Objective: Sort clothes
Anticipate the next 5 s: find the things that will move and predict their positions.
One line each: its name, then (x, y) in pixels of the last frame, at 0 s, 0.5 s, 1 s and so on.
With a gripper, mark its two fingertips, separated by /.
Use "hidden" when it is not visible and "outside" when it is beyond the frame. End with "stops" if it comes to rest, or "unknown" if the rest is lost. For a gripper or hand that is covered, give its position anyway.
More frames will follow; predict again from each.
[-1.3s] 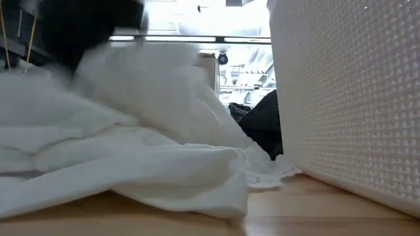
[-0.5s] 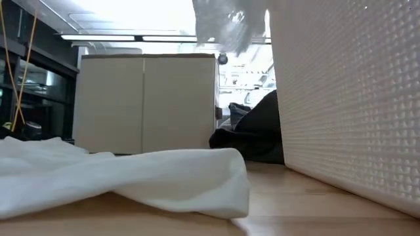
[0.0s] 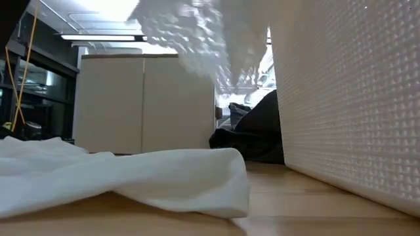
white lace garment: (211, 31) (224, 30) (236, 29) (248, 28) (248, 28) (264, 26) hidden hidden hidden hidden hidden
plain white cloth: (115, 177) (115, 177) (115, 177) (115, 177) (115, 177) (115, 177) (115, 177) (115, 177) (115, 177) (110, 172) (145, 98)
left gripper: outside outside outside outside (199, 59)/(192, 47) (194, 25)/(198, 18) outside outside (8, 109)/(28, 101) (29, 168)/(49, 165) outside

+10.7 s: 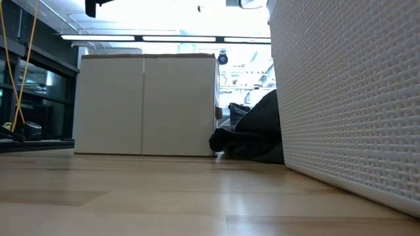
dark grey trousers: (259, 131) (255, 95) (253, 47) (207, 31) (185, 42) (179, 50) (176, 56) (176, 56) (158, 56) (137, 56) hidden
beige fabric bin: (147, 106) (147, 106) (145, 106) (145, 106) (145, 106) (145, 106) (145, 106) (145, 106) (131, 105) (114, 103) (119, 102)
right gripper: outside outside outside outside (154, 12)/(157, 16) (168, 14)/(174, 20) (192, 27)/(200, 33) (241, 82)/(247, 83) (214, 77)/(220, 78) (168, 57)/(174, 61) (160, 54)/(166, 58)

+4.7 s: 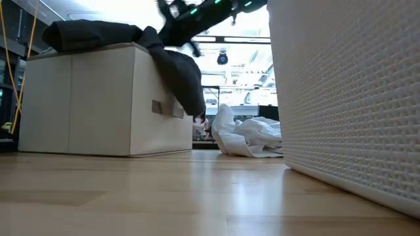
dark grey trousers: (128, 56) hidden hidden hidden hidden hidden (169, 60) (169, 60) (155, 59) stops
white shirt: (253, 135) (259, 135) (264, 135) (269, 135) (267, 135) (266, 135) (264, 135) (264, 135) (261, 133) (266, 56) (259, 12)
beige fabric bin: (107, 103) (127, 102) (146, 101) (166, 100) (162, 100) (158, 100) (154, 100) (154, 100) (143, 98) stops
right gripper: (150, 49)/(156, 54) (166, 57)/(173, 62) (183, 64)/(190, 69) (200, 72)/(207, 77) outside outside outside (276, 115)/(289, 117) (277, 119)/(282, 121) outside outside

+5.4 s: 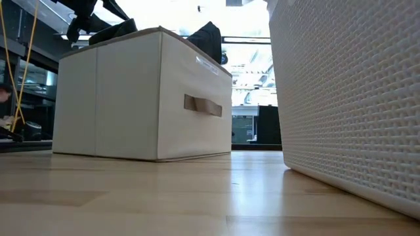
dark grey trousers: (156, 59) (156, 59) (156, 59) (156, 59) (156, 59) (156, 59) (156, 59) (156, 59) (178, 71) stops
beige fabric bin: (143, 98) (143, 98) (143, 98) (143, 98) (143, 98) (143, 98) (143, 98) (143, 98) (159, 105) stops
white plastic basket: (352, 97) (352, 97) (346, 97) (341, 96) (333, 92) (331, 87) (329, 83) stops
left gripper: (117, 29)/(129, 20) (116, 31)/(129, 21) (124, 24)/(135, 12) (131, 10)/(129, 8) (107, 33)/(115, 26) outside (79, 14)/(83, 12) (100, 58)/(104, 55) (198, 72)/(201, 67) (144, 45)/(146, 41) (120, 41)/(121, 38)

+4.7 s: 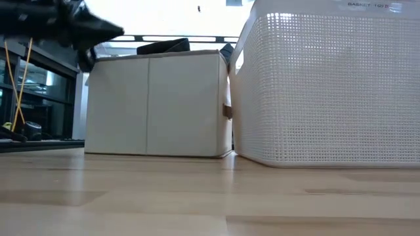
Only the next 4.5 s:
left gripper: (123, 34)/(123, 30) (118, 46)/(119, 43) (113, 58)/(114, 55) (110, 66)/(112, 62) stops

